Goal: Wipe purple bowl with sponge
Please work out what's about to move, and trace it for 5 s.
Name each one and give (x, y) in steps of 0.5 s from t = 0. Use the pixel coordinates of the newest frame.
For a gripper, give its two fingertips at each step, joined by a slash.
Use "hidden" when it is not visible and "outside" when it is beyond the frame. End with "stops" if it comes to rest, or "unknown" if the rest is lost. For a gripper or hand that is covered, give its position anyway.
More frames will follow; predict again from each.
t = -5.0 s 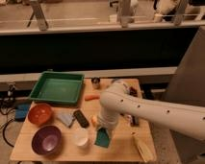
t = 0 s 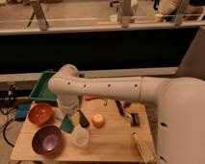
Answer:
green sponge: (67, 124) (66, 124) (64, 125) (62, 125) (61, 125) (59, 126) (58, 126) (56, 126) (54, 127) (53, 127) (51, 127)
robot's right gripper: (70, 122)/(69, 121) (60, 124)/(59, 123) (55, 125)/(54, 124) (53, 125)/(52, 124) stops

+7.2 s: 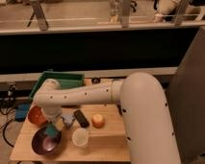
green sponge: (52, 130) (50, 131) (49, 133) (48, 135) (45, 136) (44, 135) (42, 136) (38, 139) (34, 142) (31, 145) (33, 146)
purple bowl: (47, 140) (46, 141) (45, 142) (43, 142) (41, 144) stops
robot's right gripper: (53, 127)/(52, 127) (52, 127)/(51, 127) (50, 130)/(49, 129) (48, 131)/(47, 130) (44, 133)/(42, 132) (43, 131)/(41, 131) (41, 132)/(40, 131) (37, 134)/(36, 134) (33, 137)/(31, 137) (27, 141)/(26, 141) (28, 143)/(26, 142)

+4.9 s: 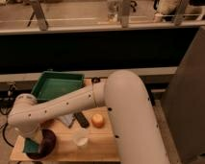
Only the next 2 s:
green sponge: (31, 146) (38, 147) (43, 146) (40, 145) (36, 144)
robot's right gripper: (27, 143)/(26, 142) (35, 144)/(33, 143) (40, 143)/(39, 143) (41, 141)/(39, 141) (35, 140)/(34, 139)

